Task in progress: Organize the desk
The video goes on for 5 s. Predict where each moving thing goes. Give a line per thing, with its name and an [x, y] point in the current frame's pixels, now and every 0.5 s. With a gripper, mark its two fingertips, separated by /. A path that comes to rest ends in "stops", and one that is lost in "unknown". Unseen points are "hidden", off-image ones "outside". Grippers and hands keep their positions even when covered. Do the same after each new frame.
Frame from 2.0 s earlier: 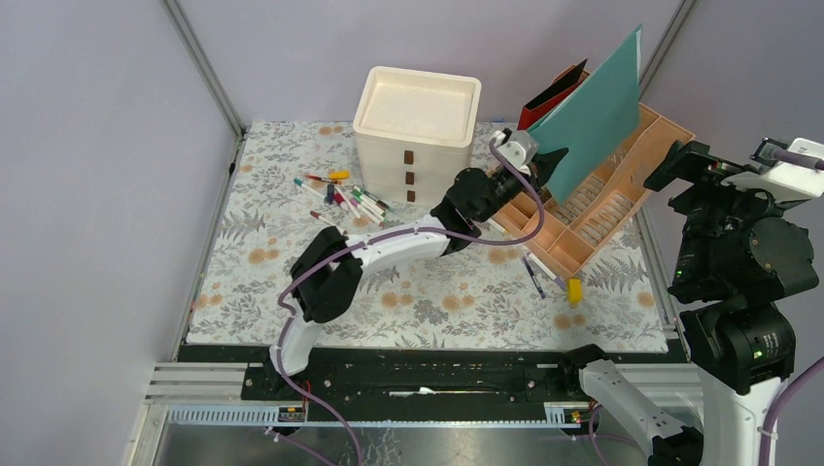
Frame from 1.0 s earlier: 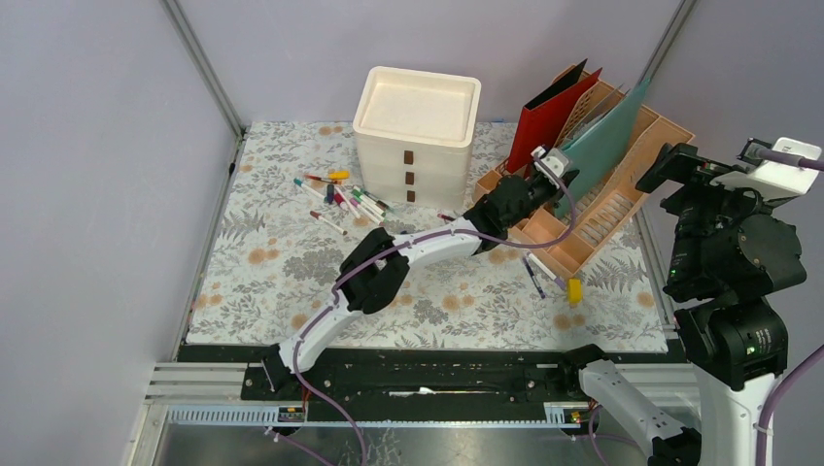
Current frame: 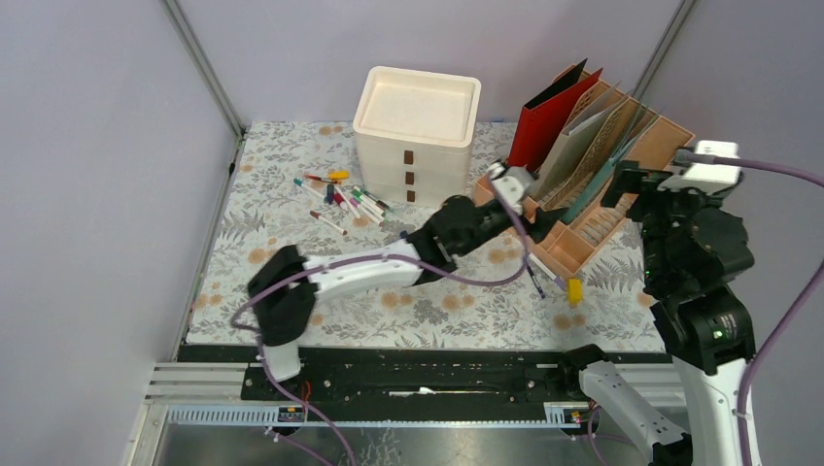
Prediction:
cream drawer with brown handle: [413, 140] [413, 140] [413, 140] [413, 140] [413, 140] [413, 141] [412, 149] [411, 156] [409, 165] stops
robot's left gripper: [539, 175]/[567, 206] [413, 206]/[444, 224] [385, 201]/[412, 206] [388, 187]/[415, 186] [399, 162]/[414, 161] [408, 161]/[416, 162] [415, 163]/[415, 163] [408, 183]/[408, 183] [390, 204]/[412, 209] [358, 243]/[389, 244] [370, 257]/[398, 252]
robot's right gripper: [619, 160]/[679, 165] [512, 242]/[541, 209] [495, 270]/[513, 237] [505, 272]/[524, 240] stops

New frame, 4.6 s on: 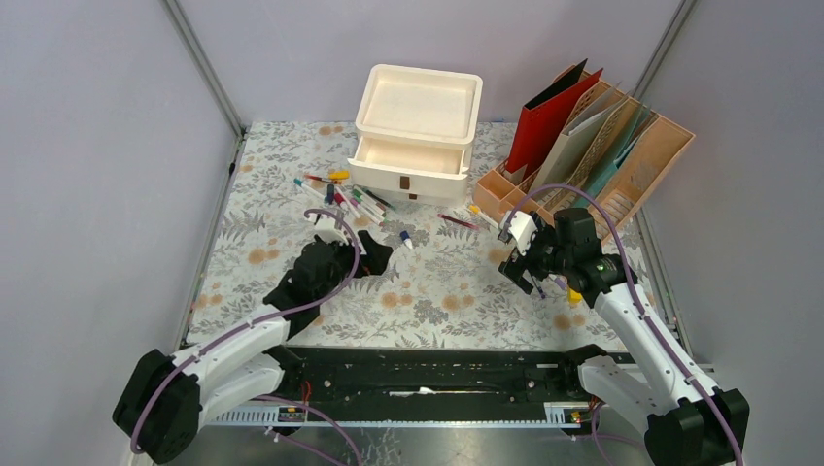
small blue and white tube: [406, 238] hidden hidden hidden hidden hidden hidden [403, 192] [431, 154] hidden hidden
robot's left gripper: [361, 248]/[391, 247] [376, 258]/[403, 250] [395, 245]/[416, 237] [399, 242]/[413, 236] [401, 240]/[408, 237] [385, 262]/[391, 260] [382, 251]/[389, 251] [396, 201]/[402, 203] [432, 152]/[438, 156] [441, 152]/[446, 157] [439, 146]/[453, 157]

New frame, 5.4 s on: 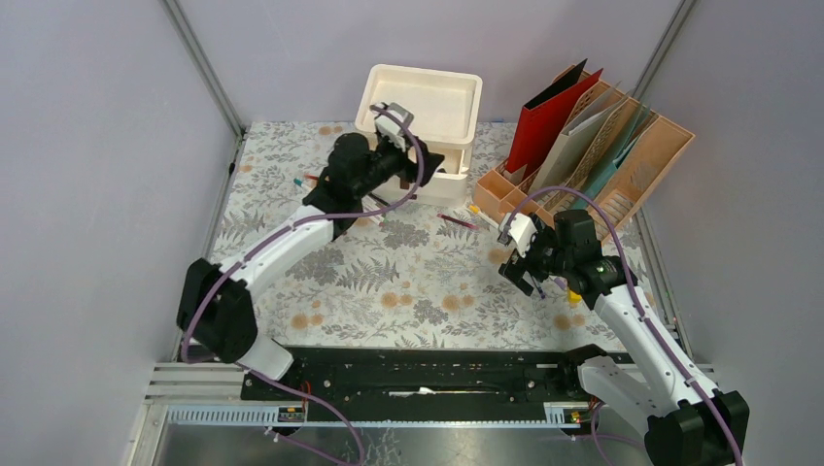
small red stamp: hidden hidden hidden hidden hidden hidden hidden hidden [328, 183] [362, 170] [416, 153]
robot's left gripper: [419, 138]/[444, 155] [363, 155]/[395, 162] [308, 195]/[335, 182] [312, 222]/[329, 204] [328, 207]/[338, 199] [330, 205]/[339, 197] [332, 206]/[337, 202] [326, 216]/[330, 214] [314, 203]/[318, 201] [363, 178]/[367, 179] [419, 149]/[422, 153]
robot's right gripper: [507, 275]/[524, 242] [507, 275]/[524, 242] [507, 284]/[523, 253] [505, 287]/[520, 258] stops

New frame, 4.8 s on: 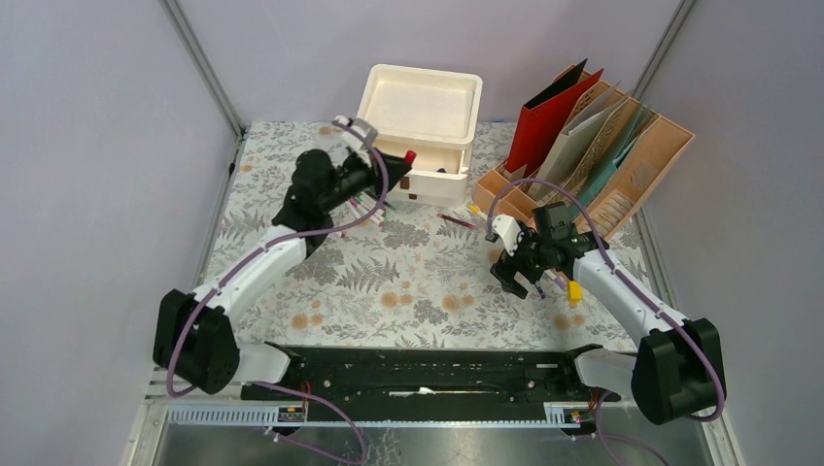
small red stamp: [409, 157] [427, 147] hidden hidden hidden hidden hidden hidden hidden hidden hidden
small dark blue stick: hidden hidden hidden [327, 193] [327, 193] [327, 193] [327, 193] [327, 193] [326, 203] [322, 211] [337, 211]
robot's left gripper: [406, 161]/[410, 164] [426, 147]/[428, 151] [417, 135]/[434, 158] [351, 137]/[373, 146] [304, 169]/[329, 156] [304, 176]/[328, 168] [320, 186]/[332, 184] [324, 189]/[333, 189] [326, 192]/[332, 191] [319, 200]/[326, 199] [310, 198]/[316, 195]
robot's right gripper: [504, 288]/[519, 258] [504, 288]/[519, 258] [504, 288]/[519, 258] [504, 288]/[519, 258] [504, 288]/[519, 258] [503, 290]/[518, 261] [503, 291]/[517, 262] [503, 291]/[517, 262] [503, 291]/[517, 262] [501, 292]/[515, 263] [482, 278]/[488, 247]

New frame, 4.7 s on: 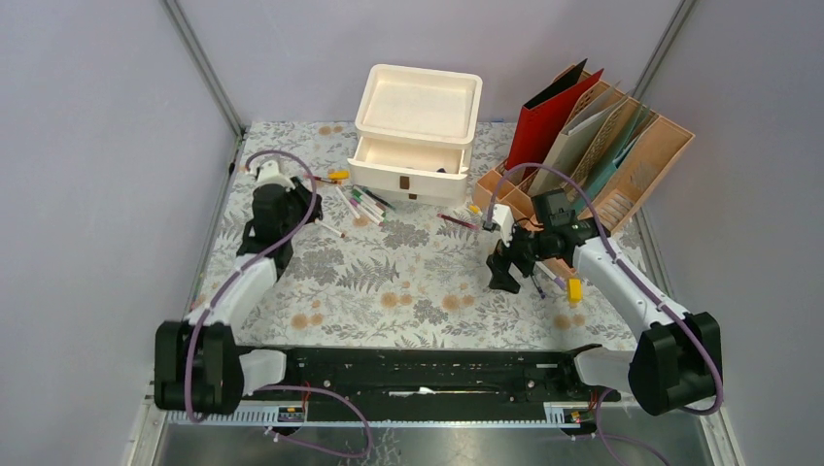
small dark blue stick: [319, 210] [353, 213] [387, 213] [421, 212] [422, 210] [422, 208] hidden hidden [439, 169] stops
robot's left gripper: [313, 198]/[319, 196] [332, 191]/[337, 189] [412, 205]/[416, 204] [420, 197]/[423, 197] [420, 196]/[424, 195] [405, 195]/[422, 193] [350, 189]/[380, 188] [337, 203]/[366, 200] [335, 202]/[359, 197] [330, 207]/[348, 197] [323, 216]/[342, 195]
robot's right gripper: [490, 286]/[501, 256] [476, 260]/[480, 228] [434, 221]/[443, 203] [420, 217]/[427, 207] [418, 214]/[419, 212] [418, 215]/[419, 213] [435, 179]/[437, 175] [444, 156]/[447, 152] [433, 166]/[449, 140] [453, 215]/[466, 181] [478, 261]/[489, 230]

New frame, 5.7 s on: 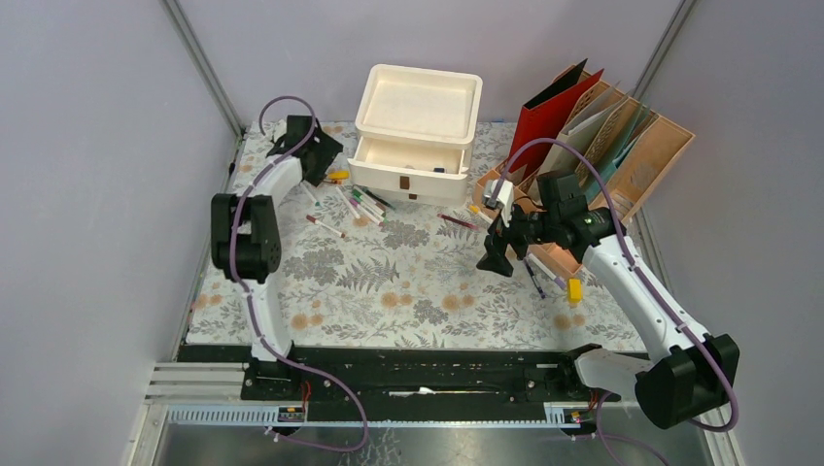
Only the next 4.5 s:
small yellow stick: [339, 174] [339, 174] [339, 174] [339, 175] [338, 177] [338, 180] [340, 182] [336, 184] [330, 186] [326, 187]
robot's left gripper: [325, 174]/[339, 151] [335, 175]/[343, 160] [338, 177]/[344, 167] [337, 179]/[341, 172] [337, 181]/[341, 176] [338, 183]/[343, 179] [341, 186]/[345, 183] [336, 191]/[341, 188] [327, 202]/[331, 199] [327, 187]/[332, 187]

